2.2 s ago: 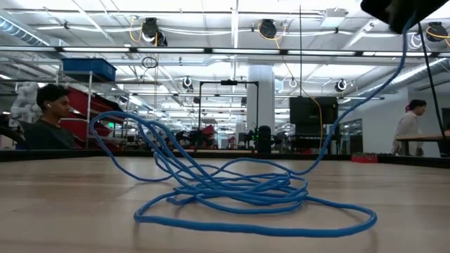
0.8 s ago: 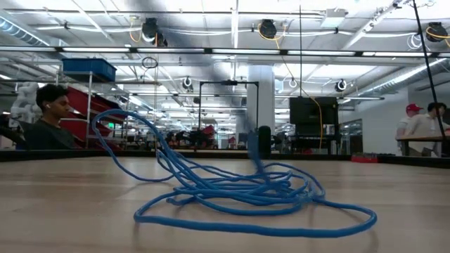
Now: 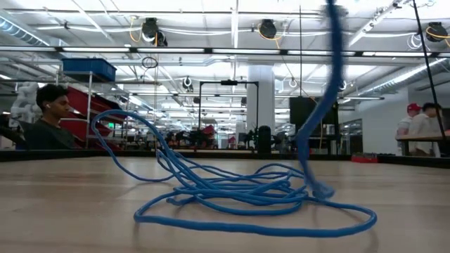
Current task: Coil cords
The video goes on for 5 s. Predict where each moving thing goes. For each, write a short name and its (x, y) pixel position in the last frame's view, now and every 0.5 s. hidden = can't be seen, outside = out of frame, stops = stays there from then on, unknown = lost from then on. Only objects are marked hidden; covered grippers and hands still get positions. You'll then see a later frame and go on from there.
blue cord: (251, 177) (252, 178) (254, 179) (250, 181) (242, 183) (234, 184) (221, 185) (213, 184) stops

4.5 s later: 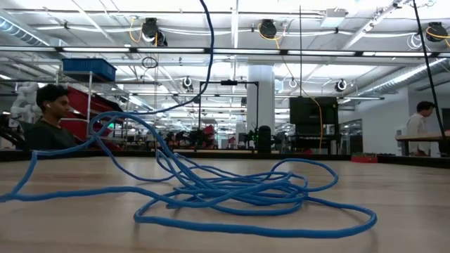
blue cord: (212, 184) (213, 184) (214, 183) (201, 185) (202, 186) (205, 188) (215, 184) (231, 186) (248, 193) (235, 189) (219, 184)

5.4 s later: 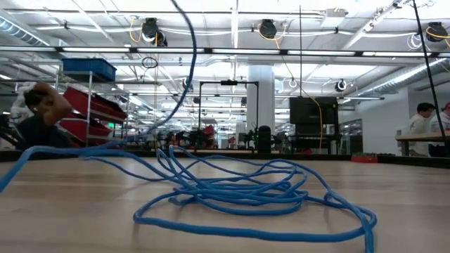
blue cord: (219, 186) (218, 184) (221, 184) (224, 186) (223, 185) (227, 187) (233, 188) (233, 186) (231, 183) stops

